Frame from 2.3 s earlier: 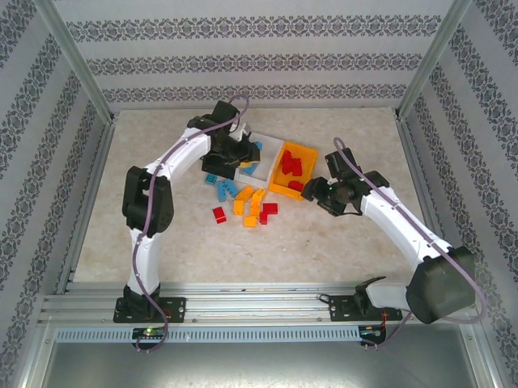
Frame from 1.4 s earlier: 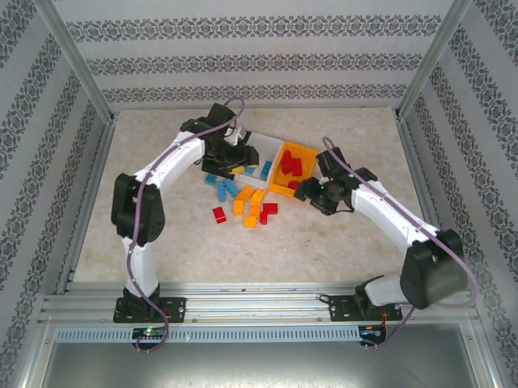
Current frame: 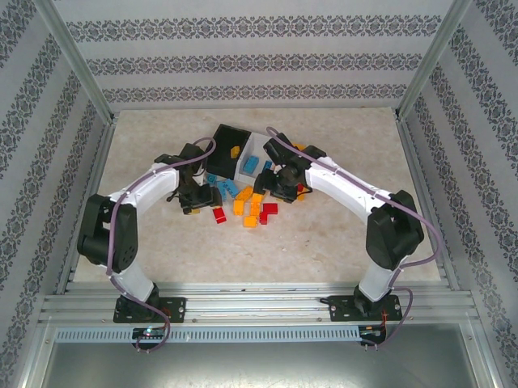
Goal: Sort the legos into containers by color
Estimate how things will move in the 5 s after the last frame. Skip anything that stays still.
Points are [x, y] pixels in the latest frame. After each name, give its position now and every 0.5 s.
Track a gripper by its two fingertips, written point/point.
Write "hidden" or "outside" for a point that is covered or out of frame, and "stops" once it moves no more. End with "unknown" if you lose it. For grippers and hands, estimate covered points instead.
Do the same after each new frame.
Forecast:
square red brick: [219, 215] [219, 215] [217, 216] [214, 216] [224, 198] [265, 174] [288, 166] [294, 167] [304, 168] hidden hidden
robot's left gripper: [200, 211]/[217, 207] [204, 217]/[223, 211] [207, 217]/[223, 213] [210, 217]/[218, 215] [219, 197]/[226, 195] [264, 166]/[270, 161] [290, 157]/[297, 152] [286, 166]/[296, 159] [283, 165]/[297, 157] [271, 147]/[288, 141] [214, 191]/[231, 180]
robot's right gripper: [259, 193]/[277, 198] [262, 194]/[279, 199] [266, 196]/[283, 201] [267, 198]/[285, 204] [290, 187]/[306, 196] [322, 178]/[333, 193] [317, 176]/[328, 189] [318, 171]/[330, 185] [316, 178]/[329, 192] [296, 185]/[313, 194] [266, 214]/[284, 215]

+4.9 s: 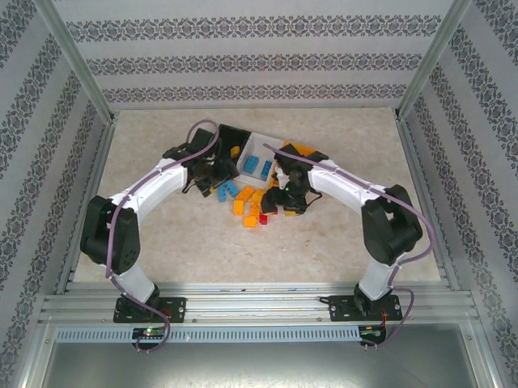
small red brick: [264, 218] [264, 218] [267, 218] [268, 217] [278, 202] [292, 168] [282, 183] stops
long blue brick: [221, 192] [221, 192] [221, 192] [221, 192] [221, 192] [221, 192] [221, 192] [219, 192] [214, 195] [211, 198] hidden
robot's left gripper: [218, 188]/[235, 177] [216, 182]/[233, 169] [212, 182]/[229, 168] [212, 182]/[230, 167] [211, 188]/[230, 172] [205, 190]/[228, 174] [202, 195]/[224, 187] [208, 203]/[225, 198] [214, 202]/[221, 200] [212, 204]/[219, 201] [237, 169]/[246, 169]
robot's right gripper: [267, 213]/[286, 214] [258, 218]/[272, 217] [262, 222]/[273, 222] [265, 221]/[269, 221] [273, 205]/[276, 205] [287, 169]/[292, 171] [286, 167]/[298, 171] [290, 169]/[301, 173] [290, 171]/[302, 175] [290, 172]/[302, 176] [298, 176]/[310, 181]

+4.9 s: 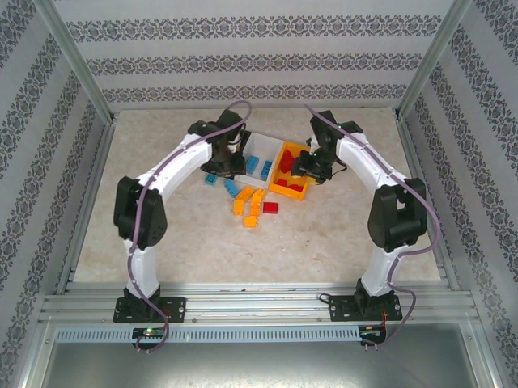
long blue brick: hidden [251, 158] [255, 162] [260, 165] stops
long blue brick: [231, 188] [231, 188] [231, 188] [231, 188] [232, 188] [233, 188] [228, 194] [224, 187] [242, 161] [257, 155] [259, 157]
robot's left gripper: [231, 175]/[240, 174] [248, 162]/[258, 163] [245, 164]/[258, 165] [222, 178]/[239, 172] [230, 195]/[241, 185] [226, 196]/[238, 185] [225, 199]/[231, 193] [217, 201]/[222, 196] [244, 158]/[250, 157] [256, 153]/[262, 153] [252, 156]/[264, 157]
robot's right gripper: [295, 177]/[307, 181] [307, 179]/[319, 184] [307, 175]/[319, 181] [295, 182]/[306, 187] [292, 182]/[302, 186] [293, 184]/[303, 189] [294, 187]/[305, 192] [297, 191]/[308, 196] [299, 192]/[310, 197] [303, 193]/[315, 197] [304, 193]/[315, 197]

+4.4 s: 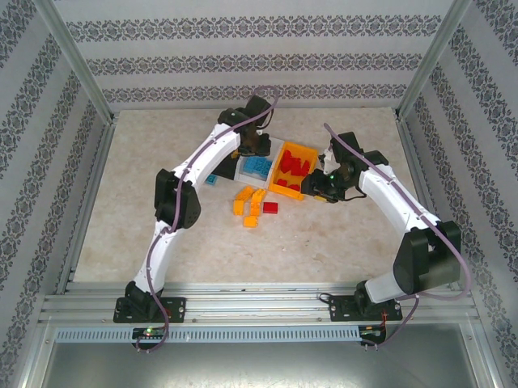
small blue brick: [210, 179] hidden hidden hidden hidden hidden [210, 181] [233, 171] [256, 161] [274, 153] [273, 154]
robot's left gripper: [256, 153]/[262, 153] [253, 157]/[262, 158] [243, 152]/[256, 153] [201, 185]/[221, 187] [195, 177]/[215, 179] [204, 175]/[221, 179] [207, 177]/[216, 179] [209, 166]/[218, 164] [248, 144]/[256, 139] [251, 148]/[263, 141] [228, 161]/[242, 154]
robot's right gripper: [303, 193]/[314, 197] [304, 193]/[315, 197] [302, 190]/[314, 195] [294, 190]/[306, 195] [295, 188]/[307, 193] [289, 185]/[302, 189] [279, 182]/[292, 186] [286, 182]/[299, 186] [298, 189]/[311, 194] [295, 191]/[309, 196] [269, 205]/[285, 205]

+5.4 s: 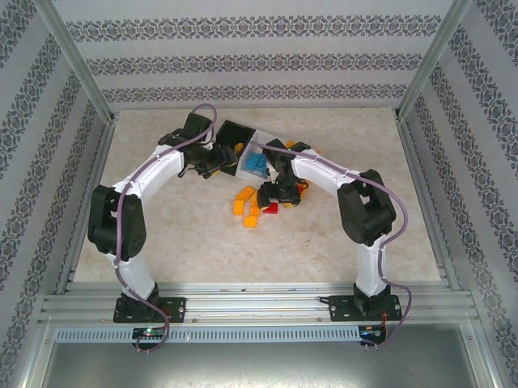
rectangular red brick: [270, 209] [270, 209] [273, 209] [285, 194] [293, 176] [295, 174] [295, 174] hidden hidden hidden hidden
orange brick: [239, 208] [239, 208] [239, 208] [239, 208] [239, 208] [239, 208] [235, 197] [227, 171] [219, 145] [220, 143] [224, 146]
robot's left gripper: [219, 170]/[233, 162] [213, 170]/[226, 161] [213, 168]/[226, 160] [214, 169]/[227, 161] [217, 179]/[233, 173] [230, 196]/[247, 195] [231, 206]/[245, 206] [232, 210]/[240, 210] [210, 151]/[216, 146] [222, 136]/[228, 131] [221, 136]/[230, 127]
robot's right gripper: [265, 208]/[284, 207] [263, 206]/[282, 205] [267, 209]/[281, 208] [276, 204]/[290, 203] [288, 161]/[305, 163] [291, 172]/[310, 174] [289, 185]/[309, 188] [283, 188]/[302, 190] [280, 188]/[298, 192] [277, 189]/[296, 193] [274, 191]/[293, 194]

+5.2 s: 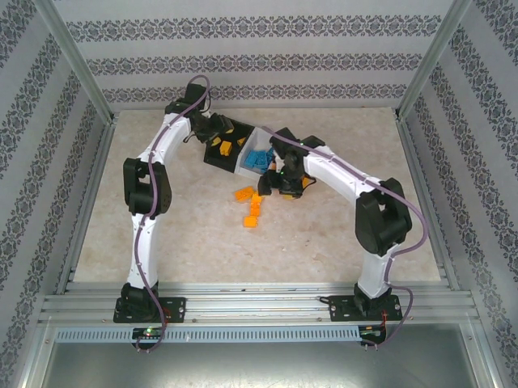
orange brick: [255, 209] [255, 209] [255, 209] [255, 211] [253, 208] [244, 184] [234, 160] [231, 151] [233, 152] hidden [234, 154]
orange brick: [258, 196] [258, 196] hidden hidden hidden hidden [270, 199] stops
robot's left gripper: [219, 139]/[229, 131] [198, 165]/[211, 157] [194, 193]/[207, 186] [194, 200]/[207, 193] [195, 200]/[208, 193] [194, 196]/[208, 190] [189, 195]/[202, 188] [184, 198]/[199, 193] [184, 200]/[198, 195] stops
robot's right gripper: [264, 195]/[283, 198] [247, 206]/[266, 205] [248, 211]/[266, 211] [251, 215]/[263, 215] [254, 216]/[261, 216] [236, 215]/[243, 217] [219, 159]/[225, 161] [230, 141]/[236, 145] [224, 139]/[237, 146] [237, 196]/[259, 196] [242, 222]/[263, 222]

